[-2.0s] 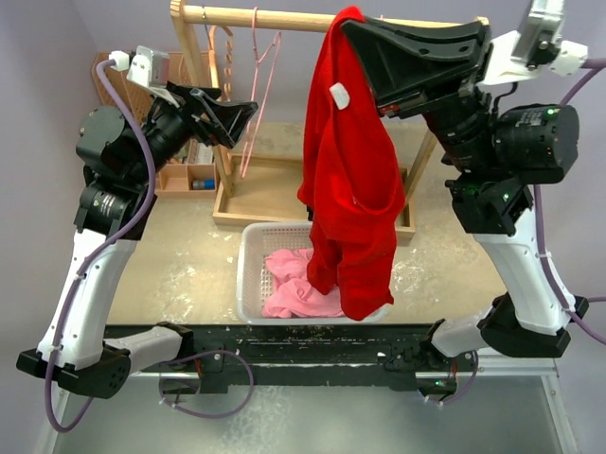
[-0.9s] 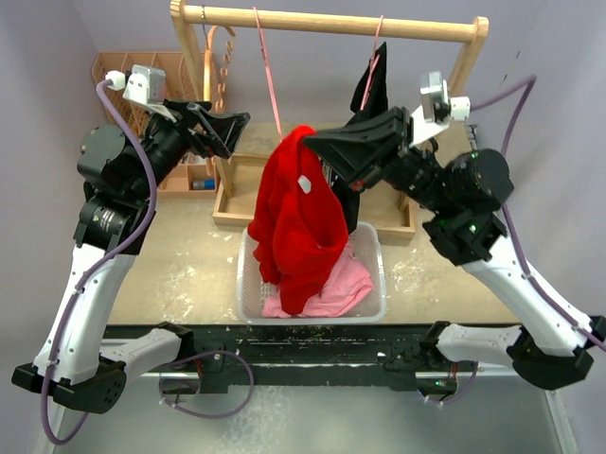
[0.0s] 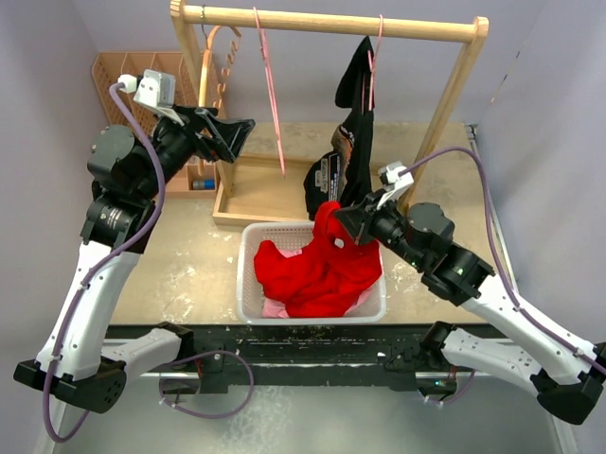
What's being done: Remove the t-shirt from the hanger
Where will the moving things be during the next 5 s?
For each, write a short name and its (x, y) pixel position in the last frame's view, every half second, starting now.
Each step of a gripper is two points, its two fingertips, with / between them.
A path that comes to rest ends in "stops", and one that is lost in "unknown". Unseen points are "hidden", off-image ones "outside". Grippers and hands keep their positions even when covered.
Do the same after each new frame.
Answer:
red t-shirt: (320, 269) (316, 276) (311, 278) (310, 277) (313, 278) stops
pink wire hanger: (370, 89) (367, 89) (362, 92) (362, 92) (365, 91) (365, 91) (365, 91) (364, 91) (363, 91) (359, 90) (354, 86)
second pink wire hanger: (271, 93) (261, 93) (265, 93) (259, 93) (259, 92) (259, 90) stops
robot's left gripper: (218, 109)/(252, 120) (223, 109)/(256, 120) (226, 109)/(259, 119) (232, 75)/(265, 92) (298, 60)/(327, 86) (348, 65)/(377, 91) (350, 71)/(382, 92) (361, 69)/(374, 78) (365, 75)/(374, 81) (371, 78)/(371, 78) (364, 73)/(364, 73)
robot's right gripper: (335, 211)/(335, 211) (325, 258)/(325, 258) (319, 272)/(319, 272) (316, 270)/(330, 265) (329, 254)/(354, 243) (336, 251)/(362, 241) stops

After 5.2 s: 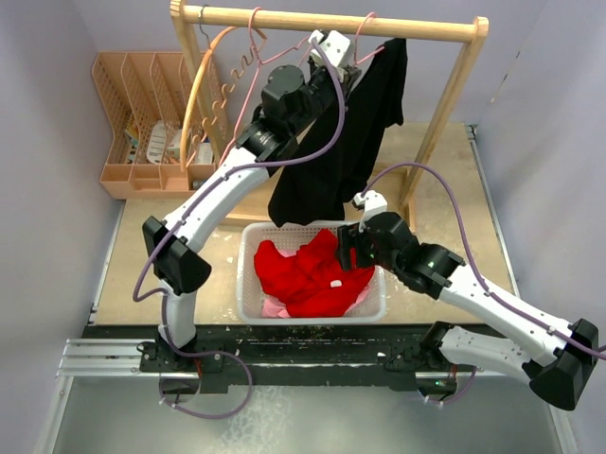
black t-shirt: (339, 142) (337, 136) (318, 159) (304, 176) (303, 180) (303, 182) (303, 183) (305, 184) (307, 185) (317, 183) (320, 185)
pink wire hanger: (352, 85) (339, 81) (314, 111) (297, 134) (298, 140) (300, 141) (301, 142) (301, 148) (299, 159) (302, 173) (309, 166)
robot's left gripper: (360, 70)/(360, 70) (347, 64)/(347, 64) (316, 93)/(316, 93) (301, 122)/(301, 122) (305, 124)/(305, 124) (307, 125)/(307, 125) (308, 127)/(308, 127) (307, 129)/(307, 129) (303, 144)/(303, 144) (307, 163)/(307, 163) (310, 173)/(310, 173)
robot's right gripper: (335, 252)/(359, 244) (335, 245)/(360, 237) (336, 177)/(369, 173) (339, 136)/(369, 135) (321, 130)/(349, 127) (315, 117)/(341, 114) (323, 113)/(331, 113) (344, 112)/(344, 112) (376, 104)/(376, 104) (394, 88)/(394, 88) (402, 92)/(402, 92)

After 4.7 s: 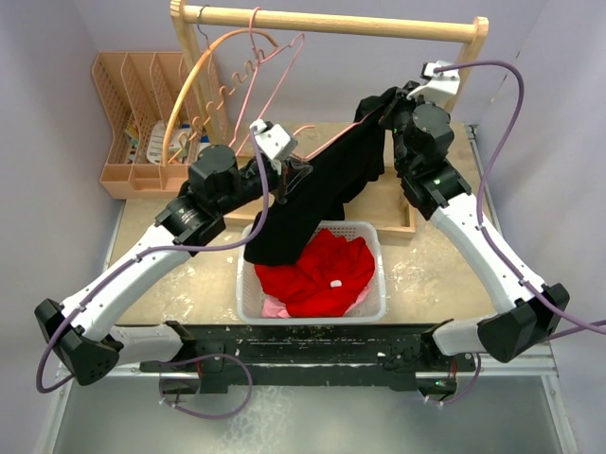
black t-shirt: (322, 182) (319, 188) (316, 194) (313, 206) (306, 223) (307, 225) (307, 225) (308, 224) (312, 217) (328, 186) (356, 165)
pink wire hanger: (305, 178) (313, 157) (321, 137) (327, 113) (312, 93) (312, 79) (314, 74) (313, 74) (304, 87) (311, 91) (311, 90)
robot's left gripper: (311, 167)/(311, 167) (308, 172)/(308, 172) (312, 157)/(312, 157) (329, 111)/(329, 111) (310, 92)/(310, 92) (313, 74)/(313, 74) (313, 61)/(313, 61) (314, 67)/(316, 68) (279, 67)/(315, 83) (255, 79)/(291, 98) (245, 94)/(280, 115)
robot's right gripper: (397, 89)/(397, 89) (403, 94)/(403, 94) (393, 114)/(393, 114) (359, 141)/(359, 141) (342, 178)/(342, 178) (346, 195)/(346, 195) (347, 201)/(347, 201) (348, 203)/(348, 203) (350, 185)/(350, 185) (367, 110)/(367, 110) (385, 47)/(385, 47)

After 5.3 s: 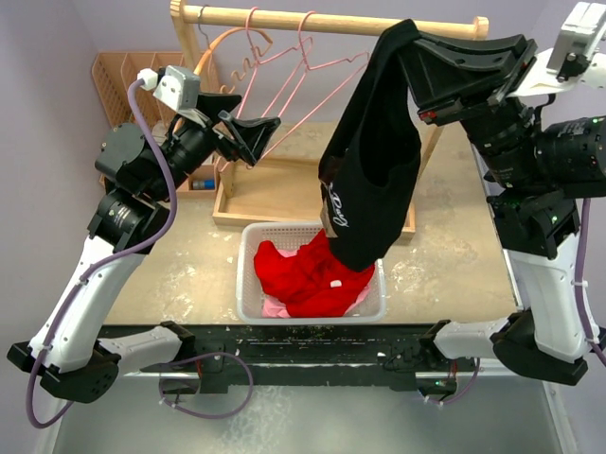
black t-shirt: (371, 155) (362, 174) (351, 165) (356, 211) (306, 253) (295, 265) (296, 272) (300, 275) (305, 276) stops
robot's left gripper: (242, 96)/(277, 117) (239, 101)/(275, 120) (235, 104)/(272, 121) (236, 111)/(273, 127) (221, 122)/(260, 135) (207, 128)/(247, 139) (242, 152)/(274, 171) (258, 187)/(285, 206) (236, 195)/(268, 209) (217, 203)/(252, 207) (208, 217)/(243, 213)
robot's right gripper: (398, 27)/(398, 27) (386, 47)/(386, 47) (381, 37)/(381, 37) (380, 77)/(380, 77) (242, 151)/(242, 151) (275, 200)/(275, 200) (314, 226)/(314, 226) (329, 274)/(329, 274) (337, 275)/(340, 275) (329, 229)/(364, 225) (407, 188)/(442, 201)

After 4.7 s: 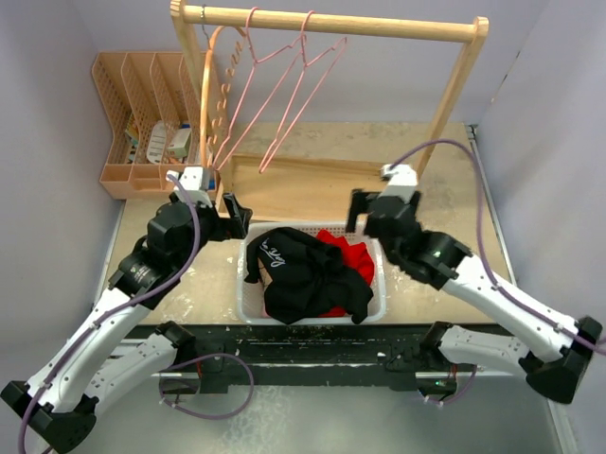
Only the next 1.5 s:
robot's left gripper: (215, 209)/(250, 211) (199, 225)/(233, 218) (188, 248)/(222, 237) (184, 258)/(217, 246)
robot's right gripper: (352, 209)/(389, 210) (426, 192)/(456, 210) (424, 203)/(453, 221) (424, 204)/(453, 222)

